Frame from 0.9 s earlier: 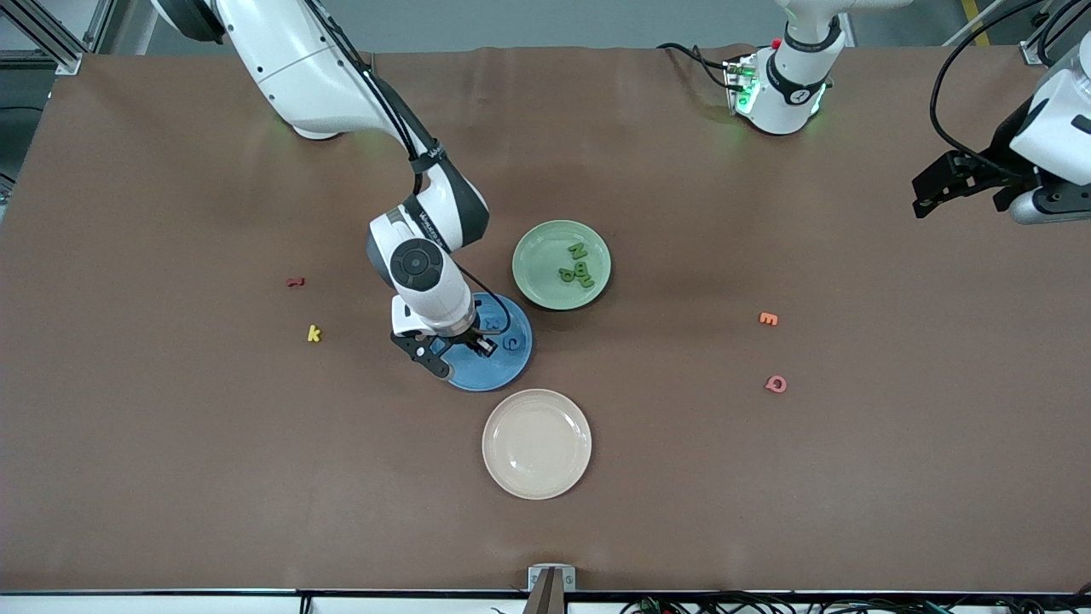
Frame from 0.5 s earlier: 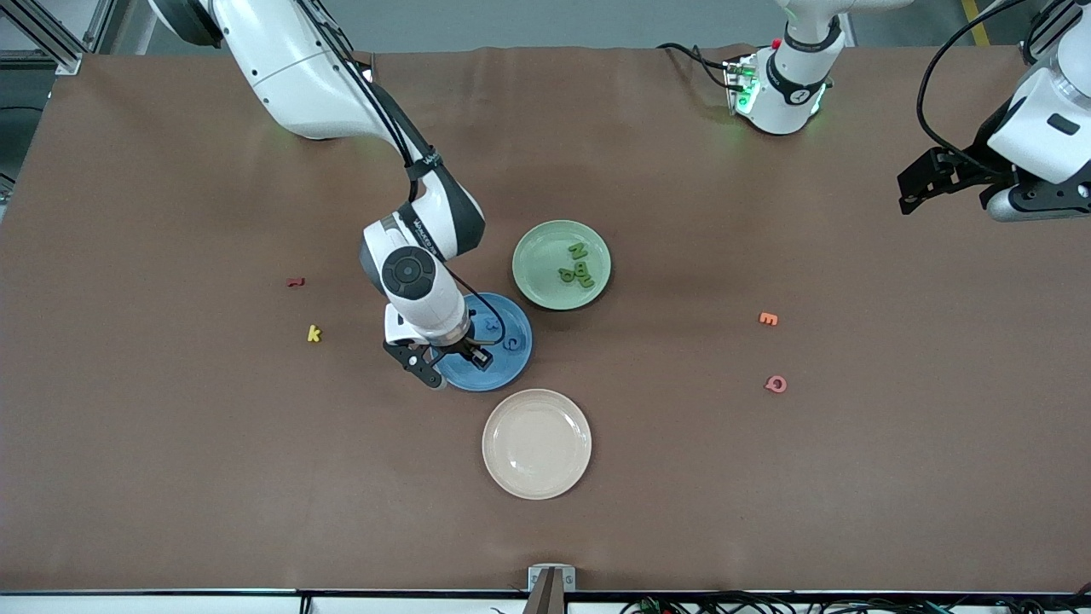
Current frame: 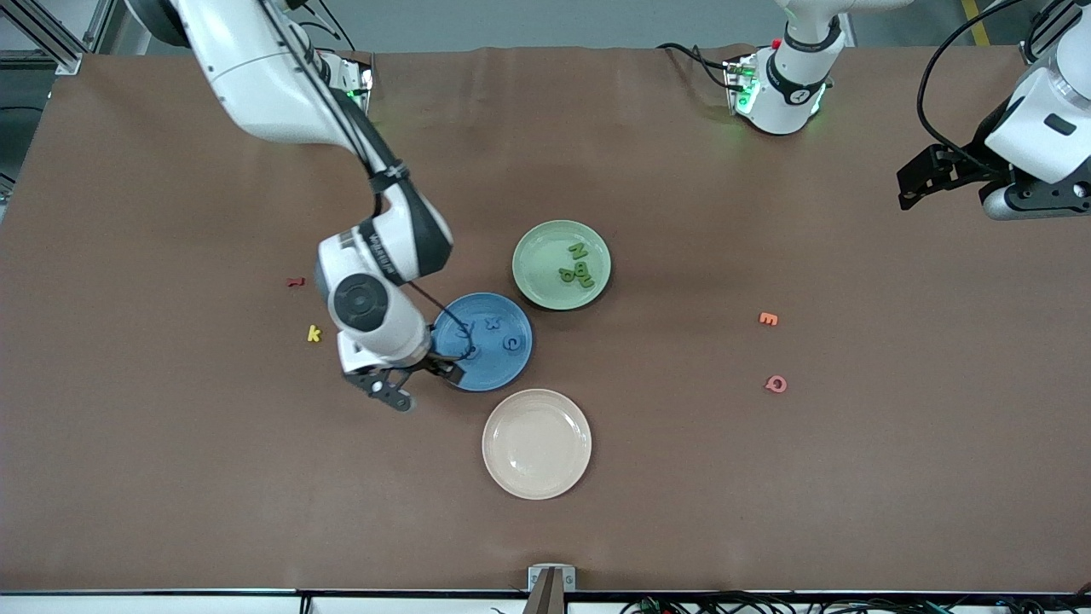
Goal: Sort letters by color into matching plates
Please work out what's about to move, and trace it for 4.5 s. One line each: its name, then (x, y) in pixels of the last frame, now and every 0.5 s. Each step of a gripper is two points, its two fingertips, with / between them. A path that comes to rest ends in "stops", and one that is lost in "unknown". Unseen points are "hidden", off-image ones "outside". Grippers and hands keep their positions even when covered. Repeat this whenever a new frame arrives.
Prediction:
robot's left gripper: (904, 205)/(978, 201) (912, 182)/(988, 178) (906, 177)/(981, 173) (905, 171)/(981, 167) (907, 170)/(983, 166) (909, 170)/(985, 166) (913, 170)/(989, 165) (913, 170)/(989, 165) (918, 173)/(995, 168) (932, 175)/(1005, 169)
robot's right gripper: (412, 353)/(453, 375) (307, 338)/(356, 349) (170, 319)/(223, 321) (102, 278)/(159, 281) (53, 245)/(117, 249) (11, 234)/(80, 240) (22, 235)/(90, 240) (33, 217)/(99, 220) (38, 191)/(107, 192) (44, 185)/(112, 185)

